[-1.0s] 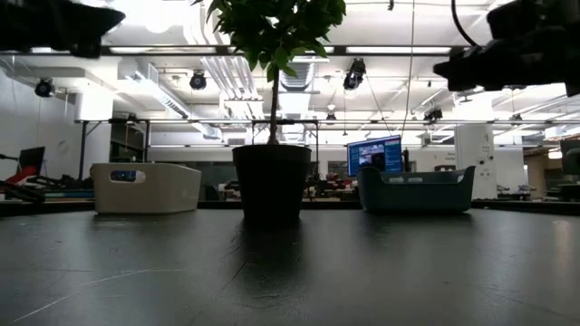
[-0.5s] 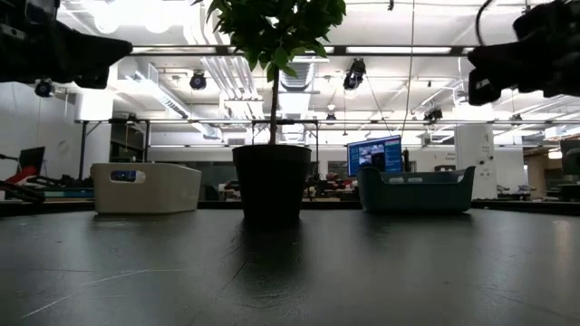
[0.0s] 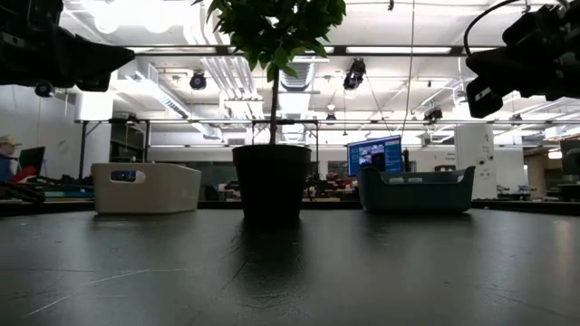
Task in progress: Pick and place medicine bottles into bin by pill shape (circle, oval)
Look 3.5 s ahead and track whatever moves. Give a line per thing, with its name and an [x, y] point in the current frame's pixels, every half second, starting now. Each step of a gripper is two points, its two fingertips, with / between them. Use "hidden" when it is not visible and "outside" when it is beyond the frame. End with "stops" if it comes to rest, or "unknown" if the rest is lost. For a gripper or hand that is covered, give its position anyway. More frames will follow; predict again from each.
left gripper: [135, 53]/[132, 56] [137, 63]/[134, 67] [137, 66]/[135, 70] stops

